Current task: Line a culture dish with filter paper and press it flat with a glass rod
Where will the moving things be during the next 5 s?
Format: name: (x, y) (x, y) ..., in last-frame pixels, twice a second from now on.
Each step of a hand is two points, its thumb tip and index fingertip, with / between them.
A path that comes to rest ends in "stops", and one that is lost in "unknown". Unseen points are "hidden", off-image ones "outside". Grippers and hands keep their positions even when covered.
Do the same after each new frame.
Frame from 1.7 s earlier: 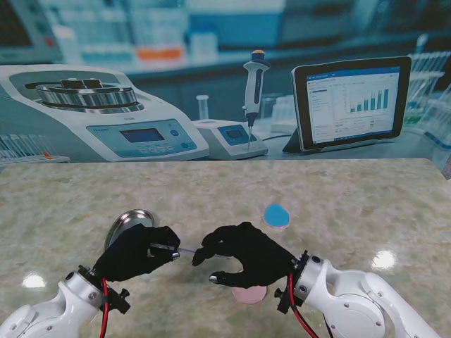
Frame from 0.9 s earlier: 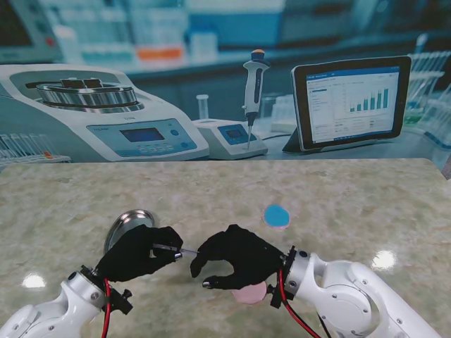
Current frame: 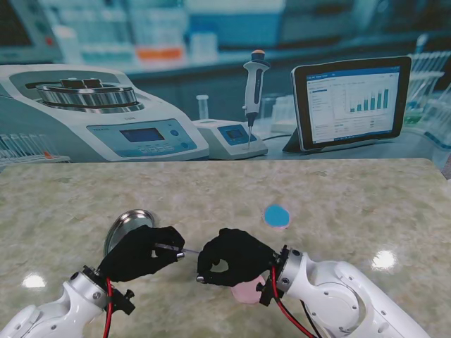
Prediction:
glass rod: (194, 251) (194, 251) (195, 251) (201, 246) (223, 237) (250, 222) (279, 204) (286, 210) (294, 215) (296, 218) (299, 218)
left hand: (183, 256)/(183, 246) (185, 256)/(183, 247) (184, 256)/(188, 244) (183, 256)/(191, 228) (177, 253)/(184, 216) (176, 259)/(180, 220) (179, 270)/(181, 232) (182, 267)/(183, 231) (185, 264)/(186, 229) (187, 265)/(188, 230) (189, 268)/(192, 231)
right hand: (197, 279)/(201, 274) (194, 271)/(200, 268) (192, 264)/(200, 263) (198, 259)/(206, 257) (218, 248)/(226, 246) (244, 230)/(251, 229) (271, 208)/(278, 208) (278, 213)/(285, 211) (284, 217)/(292, 214) (286, 219)/(295, 216) (289, 219)/(297, 216)

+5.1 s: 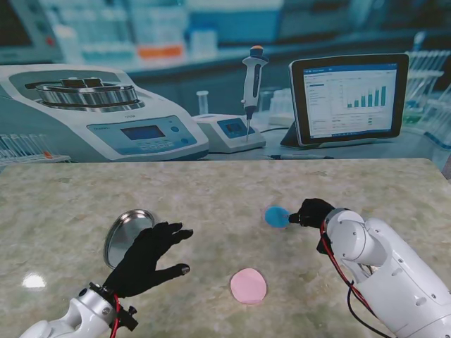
glass rod: (300, 218) (292, 218) (300, 220) (297, 219) (296, 219) (298, 218) (292, 219) (286, 220) (290, 216) stops
right hand: (289, 219)/(297, 216) (283, 220)/(291, 217) (289, 222)/(297, 219) (287, 221)/(295, 218) (286, 221)/(295, 218) (288, 220)/(296, 218) (282, 221)/(290, 218) (275, 223)/(284, 220) (280, 219)/(288, 216) stops

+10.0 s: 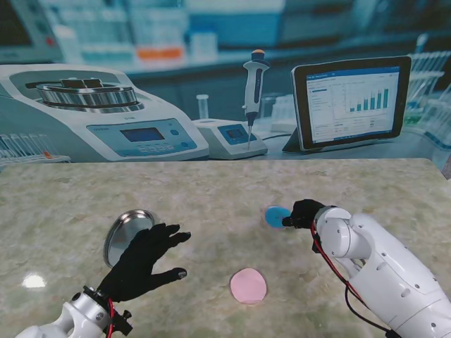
glass rod: (292, 218) (295, 216) (296, 214) (274, 227) (248, 243) (222, 259) (209, 259) (206, 260) (204, 262) stops
left hand: (186, 273)/(190, 234) (186, 272)/(190, 234) (187, 272)/(191, 233) (186, 274)/(191, 234) (186, 275)/(193, 236) (192, 279)/(202, 242) (196, 278)/(204, 254) (197, 275)/(195, 258) (194, 274)/(191, 261) (190, 274)/(189, 261) (187, 274)/(188, 262)
right hand: (282, 222)/(290, 218) (285, 219)/(293, 216) (285, 218)/(294, 216) (265, 233)/(273, 231) (241, 252)/(249, 249) (216, 270)/(224, 268) (199, 271)/(208, 268) (193, 273)/(202, 269) (189, 274)/(198, 270) (185, 274)/(196, 271) (182, 275)/(197, 274)

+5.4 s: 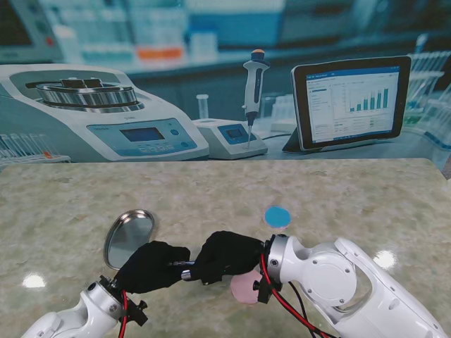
glass rod: (200, 262) (199, 261) (196, 258) (195, 258) (190, 257) (184, 254) (179, 251) (171, 245) (153, 234) (136, 228) (125, 233)
left hand: (187, 273)/(187, 261) (190, 270)/(187, 259) (191, 266)/(185, 257) (192, 264)/(183, 256) (189, 264)/(179, 254) (183, 261)/(173, 252) (178, 259)/(168, 249) (170, 252)/(161, 243) (152, 241)/(142, 232) (134, 236)/(125, 227) (123, 240)/(115, 232)
right hand: (182, 275)/(205, 283) (185, 275)/(209, 285) (191, 274)/(199, 284) (195, 275)/(200, 280) (206, 273)/(203, 273) (230, 255)/(221, 243) (245, 240)/(237, 220) (245, 232)/(242, 212) (243, 233)/(239, 213) stops

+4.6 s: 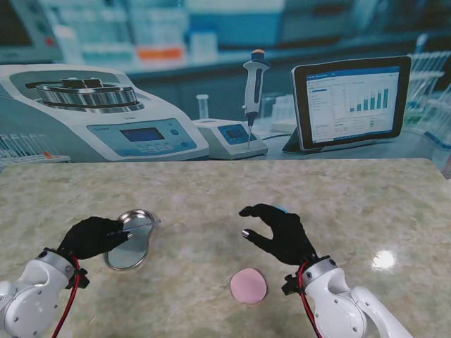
glass rod: (134, 227) (124, 234) (121, 239) (121, 241) (119, 243) (117, 245) (112, 250) (110, 253) stops
left hand: (132, 235)/(123, 227) (121, 241)/(113, 233) (117, 245)/(110, 238) (117, 247)/(109, 239) (117, 249)/(108, 241) (117, 250)/(107, 242) (114, 250)/(102, 240) (113, 246)/(101, 232) (122, 231)/(116, 208) (149, 240)/(145, 205) (175, 256)/(172, 217)
right hand: (242, 232)/(239, 213) (241, 232)/(238, 214) (241, 232)/(237, 214) (240, 232)/(237, 215) (240, 232)/(237, 215) (240, 232)/(237, 215) (240, 232)/(237, 215) (240, 232)/(237, 215) (240, 231)/(237, 212) (236, 234)/(234, 207) (233, 238)/(231, 206)

